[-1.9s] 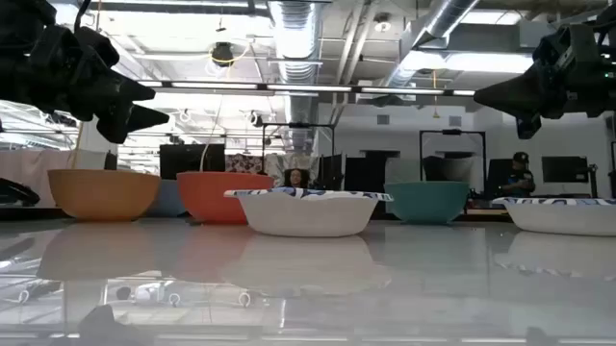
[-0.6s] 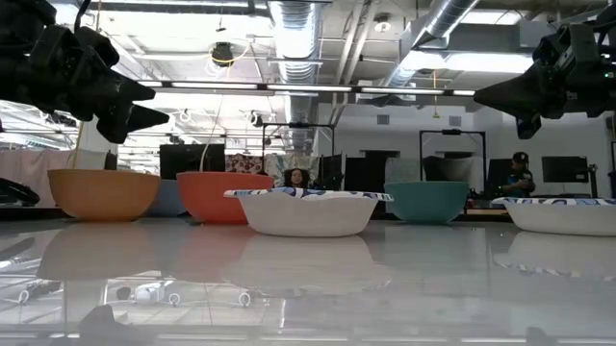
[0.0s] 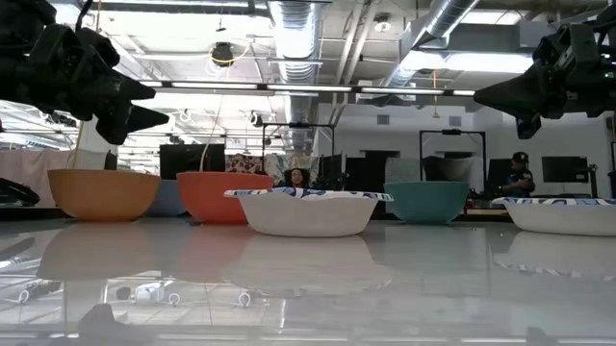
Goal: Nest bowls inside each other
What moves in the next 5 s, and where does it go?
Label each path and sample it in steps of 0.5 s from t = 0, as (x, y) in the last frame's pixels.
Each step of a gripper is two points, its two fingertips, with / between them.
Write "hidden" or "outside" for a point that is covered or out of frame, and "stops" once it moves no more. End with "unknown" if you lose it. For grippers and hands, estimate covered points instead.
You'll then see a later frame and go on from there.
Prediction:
robot's left gripper: (166, 118)/(155, 94) (165, 123)/(162, 90) (165, 124)/(162, 89) (166, 127)/(170, 91) (170, 107)/(170, 67) (169, 42)/outside (186, 5)/outside outside (168, 8)/outside (163, 15)/outside (162, 17)/outside
robot's right gripper: (474, 101)/(474, 102) (474, 101)/(474, 102) (474, 101)/(474, 102) (474, 101)/(474, 102) (472, 96)/(471, 99) (472, 85)/(472, 88) (487, 14)/(484, 27) outside/(447, 13) (358, 40)/(363, 46) (333, 144)/(335, 139) (339, 211)/(338, 197)

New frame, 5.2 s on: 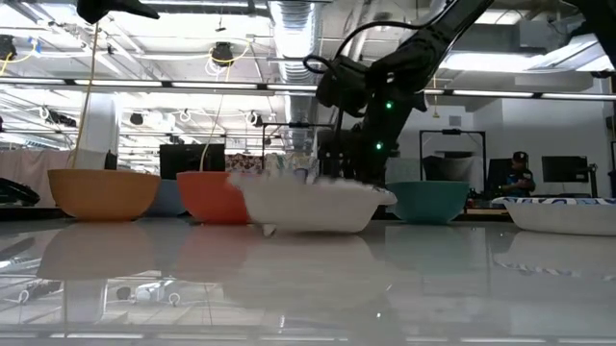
white paper bowl with patterned rim: (304, 197) (308, 179) (312, 95) (334, 54) (338, 57) (323, 95) (323, 143) (311, 163) (311, 163) (310, 187) (310, 202)
robot's left gripper: (162, 18)/outside (161, 18)/outside (160, 21)/outside (158, 23)/outside (156, 24)/(171, 0) (160, 37)/(177, 17) (166, 42)/(183, 24) stops
robot's right gripper: (342, 213)/(341, 201) (335, 182)/(335, 181) (339, 90)/(339, 90) (395, 48)/(395, 47) (397, 51)/(397, 51) (391, 96)/(391, 96) (378, 143)/(377, 142) (377, 159)/(376, 158) (373, 160)/(373, 159) (383, 177)/(374, 167) (401, 184)/(386, 175)

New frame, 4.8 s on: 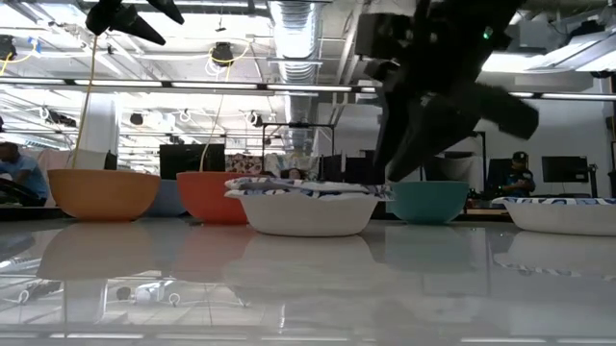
white paper bowl with patterned rim: (568, 215) (568, 215) (568, 215) (568, 215) (568, 215) (568, 215) (536, 191) (441, 124) (337, 116) (318, 134) (311, 153)
robot's left gripper: (166, 42)/(183, 24) (169, 41)/(184, 21) (174, 43)/(187, 20) (187, 52)/(200, 29) (190, 56)/(204, 35) stops
robot's right gripper: (391, 179)/(377, 166) (443, 173)/(437, 170) (541, 158)/(557, 148) (510, 126)/(529, 136) (532, 182)/(546, 182) (539, 207)/(547, 202) (517, 172)/(517, 172) (438, 75)/(438, 75) (387, 90)/(387, 90) (371, 101)/(371, 101) (368, 133)/(368, 133)

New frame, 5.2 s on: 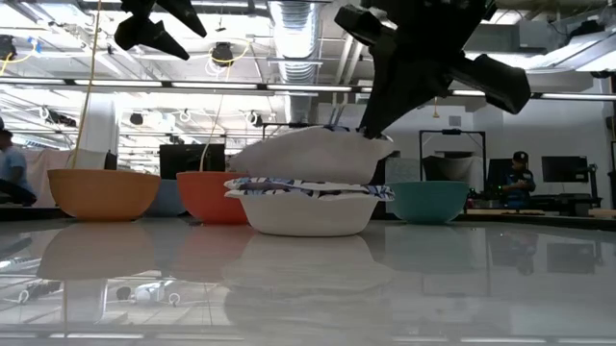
white paper bowl with patterned rim: (311, 161) (311, 170) (309, 191) stops
blue bowl: (168, 197) (168, 197) (168, 197) (168, 197) (168, 197) (168, 197) (170, 195) (183, 163) (217, 76) (248, 76) (268, 79)
robot's left gripper: (189, 58)/(204, 37) (188, 58)/(205, 37) (190, 57)/(205, 35) (170, 85)/(187, 74) (169, 141)/(186, 144) (171, 177)/(185, 183) (177, 190)/(178, 190) (192, 161)/(192, 161) (202, 64)/(202, 64) (213, 83)/(213, 83) (236, 93)/(236, 93)
robot's right gripper: (367, 134)/(367, 134) (371, 140)/(362, 134) (374, 116)/(356, 108) (381, 54)/(381, 60) (400, 40)/(400, 48) (404, 45)/(403, 52) (404, 45)/(403, 52) (378, 31)/(382, 40) (345, 16)/(351, 25) outside/(333, 6) (312, 22)/(326, 31)

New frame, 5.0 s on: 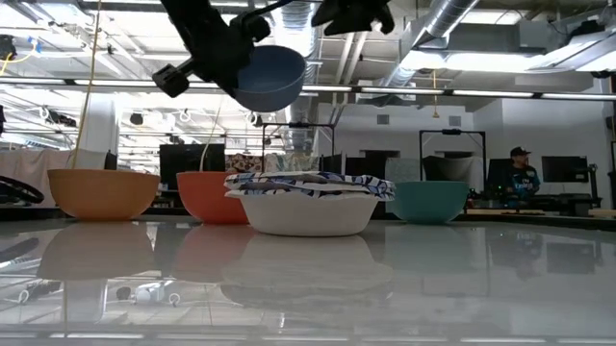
blue bowl: (268, 79) (287, 62) (294, 69) (301, 73) (300, 61) (312, 86) (310, 114) (308, 143) (307, 167) (312, 170) (313, 170)
robot's left gripper: (236, 93)/(236, 93) (254, 81)/(254, 81) (260, 78)/(260, 78) (285, 57)/(278, 68) outside outside outside outside outside outside (180, 34)/(189, 25)
robot's right gripper: (312, 22)/(326, 31) (306, 29)/(322, 38) (317, 46)/(322, 49) (325, 62)/(326, 62) (331, 81)/(331, 81) (338, 93)/(338, 93) (331, 138)/(332, 138) (330, 156)/(330, 156) (327, 160)/(327, 161) (326, 160)/(331, 164) (315, 121)/(325, 134)

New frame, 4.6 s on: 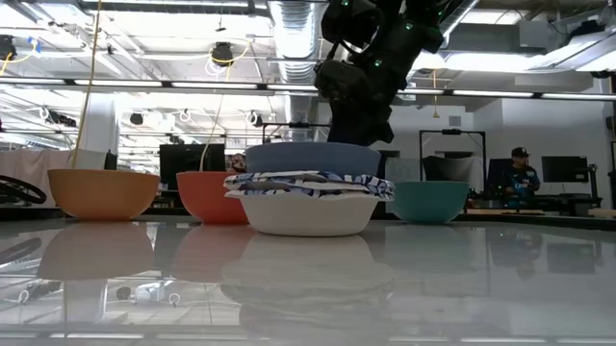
orange bowl: (103, 194) (103, 194) (103, 194) (103, 194) (100, 192) (115, 170) (144, 134) (202, 98) (250, 100) (280, 85) (292, 81)
robot's left gripper: outside (171, 51)/(182, 42) (143, 103)/(150, 99) (109, 135)/(117, 130) (87, 164)/(92, 166) (86, 172)/(87, 172) (146, 121)/(146, 121) (204, 92)/(204, 92) (223, 110)/(223, 110) (258, 94)/(258, 94) (259, 93)/(259, 93)
robot's right gripper: (325, 159)/(332, 165) (316, 112)/(326, 125) (327, 109)/(336, 121) (327, 110)/(336, 122) (328, 111)/(336, 123) (328, 114)/(337, 124) (317, 109)/(328, 120) (306, 73)/(317, 84) (305, 23)/(317, 29) (296, 35)/(308, 40) (306, 49)/(318, 52)

